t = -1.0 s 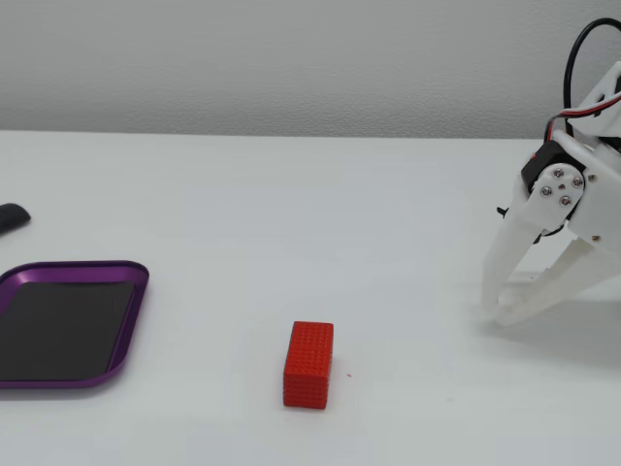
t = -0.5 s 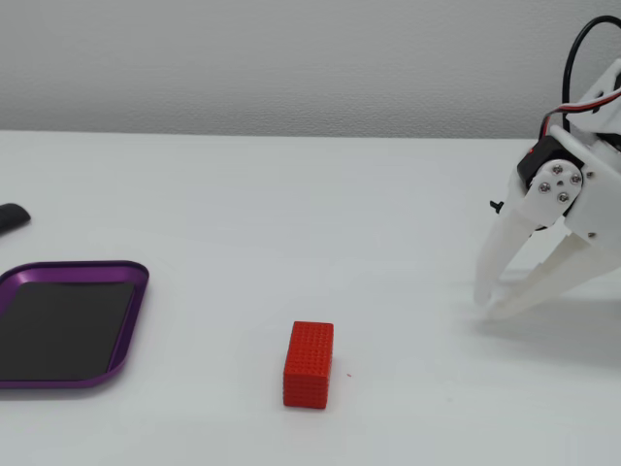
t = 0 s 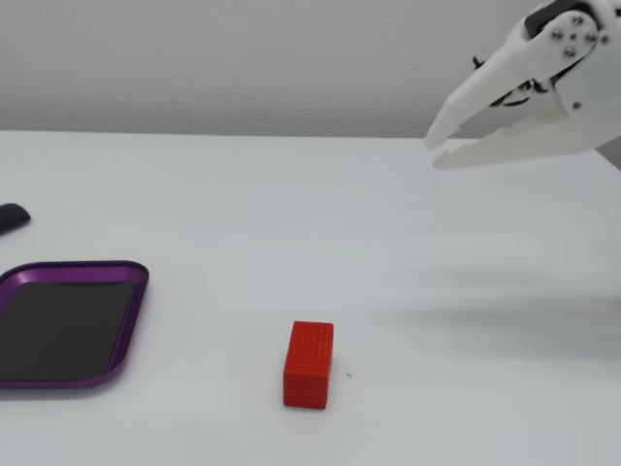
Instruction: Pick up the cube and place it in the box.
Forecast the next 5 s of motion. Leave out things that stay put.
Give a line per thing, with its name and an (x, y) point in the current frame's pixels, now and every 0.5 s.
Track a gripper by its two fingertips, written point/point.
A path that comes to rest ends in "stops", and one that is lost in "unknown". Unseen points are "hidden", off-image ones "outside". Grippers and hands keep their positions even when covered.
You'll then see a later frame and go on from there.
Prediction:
red block: (309, 365) (309, 365) (309, 365) (312, 365) (317, 366) (322, 367) (312, 323) (247, 224) (150, 162) (103, 216) (70, 295)
white robot gripper: (429, 146)/(436, 164) (356, 239)/(432, 261) (288, 295)/(400, 310) (288, 342)/(392, 349) (291, 355)/(376, 359) (294, 369)/(359, 370) (284, 330)/(344, 329) (222, 222)/(279, 235) (127, 150)/(177, 181) (79, 209)/(131, 232) (101, 232)/(162, 250)

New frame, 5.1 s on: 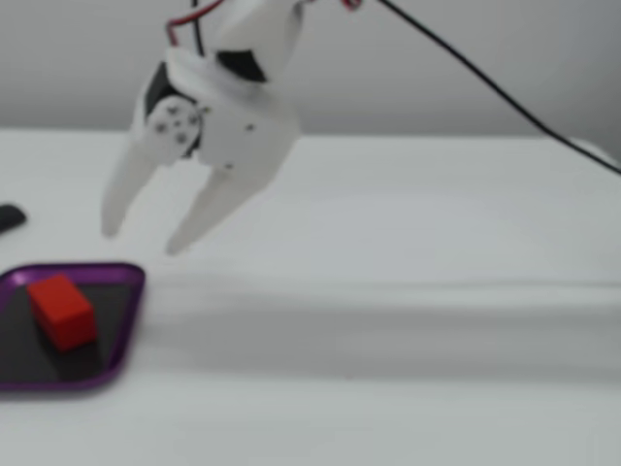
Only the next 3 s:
white robot gripper: (109, 235)/(172, 251) (269, 61)/(349, 99) (420, 90)/(488, 133) (415, 262)/(470, 302) (475, 300)/(488, 315) (487, 310)/(501, 321) (487, 310)/(501, 321)

